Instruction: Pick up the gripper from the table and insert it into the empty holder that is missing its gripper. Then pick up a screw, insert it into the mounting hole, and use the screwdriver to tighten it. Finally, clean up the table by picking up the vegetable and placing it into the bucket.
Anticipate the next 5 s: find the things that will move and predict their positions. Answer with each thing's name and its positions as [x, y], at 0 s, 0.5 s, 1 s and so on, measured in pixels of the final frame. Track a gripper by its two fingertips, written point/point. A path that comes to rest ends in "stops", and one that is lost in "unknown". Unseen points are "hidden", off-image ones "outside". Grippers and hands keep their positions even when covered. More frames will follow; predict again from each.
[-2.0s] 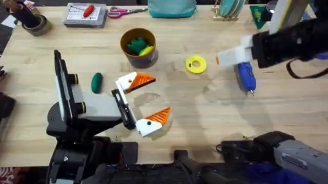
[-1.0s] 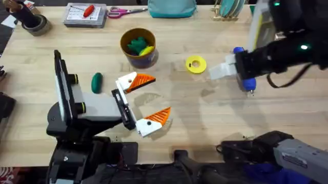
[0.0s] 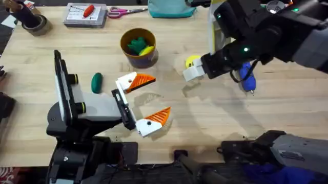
small black screw: [190, 65] hidden hidden hidden hidden hidden hidden hidden hidden [199, 26] [202, 17]
robot's right gripper: [189, 76]/[211, 69] [184, 70]/[205, 63] [182, 72]/[202, 65] [180, 68]/[196, 63] [183, 67]/[192, 64] [185, 66]/[193, 64] [185, 66]/[191, 64] [187, 66]/[190, 65] [189, 65]/[189, 65] [193, 39]/[193, 39] [204, 6]/[204, 6]

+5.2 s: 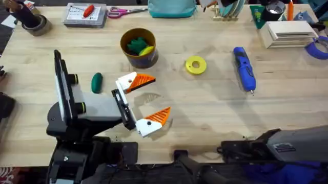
robot's right gripper: [204, 4]/[204, 4] [178, 17]/[178, 17] [151, 31]/[151, 31] [137, 47]/[137, 47] [132, 58]/[132, 58] [122, 67]/[122, 67] [120, 70]/[120, 70] [123, 72]/[123, 72] [122, 72]/[122, 72] [124, 75]/[124, 75] [126, 77]/[126, 77]

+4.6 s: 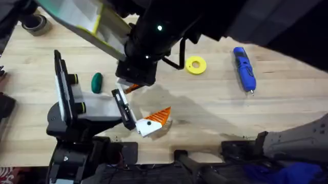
robot's right gripper: [124, 75]/[124, 75] [126, 77]/[126, 77] [125, 78]/[125, 78] [126, 79]/[126, 79] [127, 80]/[127, 80] [128, 82]/[128, 82] [127, 81]/[127, 81] [127, 82]/[127, 82] [126, 92]/[132, 68] [127, 94]/[134, 62] [131, 85]/[140, 55]

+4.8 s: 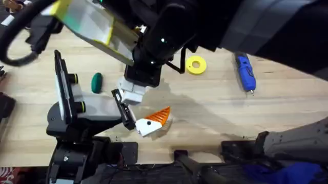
small black screw: hidden hidden [130, 81] [130, 81] [130, 81] [131, 83] [133, 88] [135, 93] stops
robot's left gripper: [156, 81]/[170, 107] [156, 81]/[170, 107] [156, 81]/[170, 107] [156, 81]/[170, 107] [156, 81]/[170, 107] [156, 81]/[170, 107] [156, 81]/[170, 107] [162, 92]/[164, 95] stops
robot's right gripper: [127, 92]/[135, 62] [145, 59]/[159, 28] [175, 74]/[182, 39] [194, 89]/[195, 54] [198, 98]/[198, 67] [198, 97]/[199, 67] [198, 96]/[199, 68] [198, 95]/[200, 68] [196, 85]/[202, 57] [234, 16]/[266, 1] [253, 29]/[288, 24]

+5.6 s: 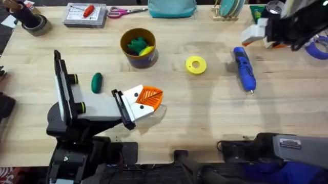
blue electric screwdriver: [245, 70] [245, 70] [245, 70] [245, 70] [245, 70] [250, 59] [260, 41] [269, 23] [249, 10] [221, 1] [189, 1]
robot's right gripper: [244, 44]/[271, 46] [231, 58]/[253, 56] [230, 62]/[251, 60] [232, 62]/[253, 61] [231, 65]/[251, 64] [242, 64]/[242, 64] [245, 60]/[245, 60] [277, 2]/[277, 2] outside outside outside

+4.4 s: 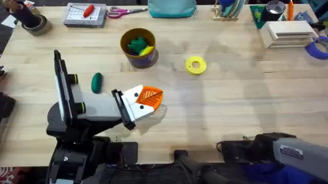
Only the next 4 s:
blue electric screwdriver: [227, 1] [196, 1] [164, 1] [143, 2] [136, 5] [129, 8] [124, 16] [119, 27] [115, 38]

